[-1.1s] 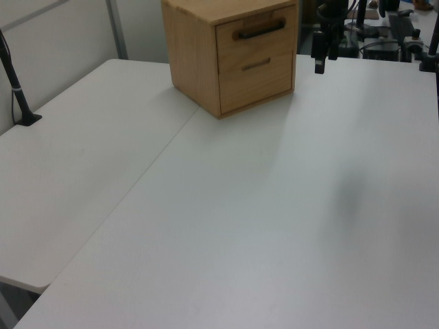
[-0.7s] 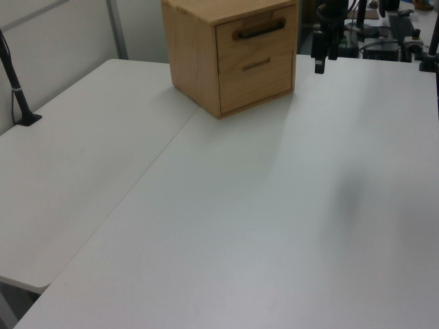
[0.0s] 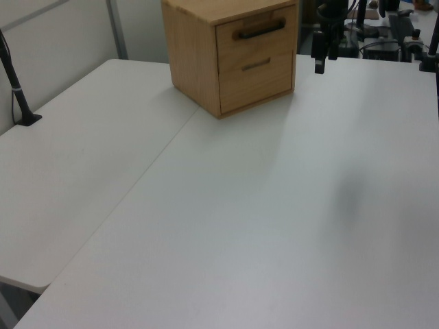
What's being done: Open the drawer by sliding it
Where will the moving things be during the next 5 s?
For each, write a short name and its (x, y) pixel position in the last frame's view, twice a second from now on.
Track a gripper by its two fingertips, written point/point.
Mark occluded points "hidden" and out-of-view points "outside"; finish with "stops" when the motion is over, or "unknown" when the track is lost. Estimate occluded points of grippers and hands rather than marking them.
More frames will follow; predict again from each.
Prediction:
wooden drawer with black handle: (246, 36) (246, 36) (246, 36) (246, 36) (246, 36) (246, 36) (246, 36) (246, 36) (246, 36) (246, 36) (256, 40)
gripper: (332, 61)/(320, 73) (330, 61)/(322, 75) (323, 60)/(326, 73) (301, 32)/(306, 50) (278, 28)/(283, 50) (271, 17)/(278, 42) (265, 22)/(273, 40) (264, 29)/(270, 41) (264, 31)/(267, 36) (265, 32)/(267, 37) (272, 36)/(274, 41)

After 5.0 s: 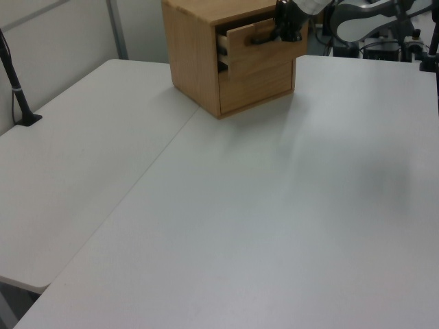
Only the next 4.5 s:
wooden drawer with black handle: (256, 40) (257, 42) (257, 42) (257, 42) (258, 43) (261, 45) (266, 50) (269, 52) stops
gripper: (272, 36)/(274, 41) (275, 45)/(275, 45) (277, 39)/(282, 51) (273, 36)/(278, 48) (273, 41)/(275, 45) (277, 43)/(279, 48) (285, 53)/(287, 57) (287, 55)/(289, 60) (282, 46)/(287, 67) (301, 49)/(299, 66)

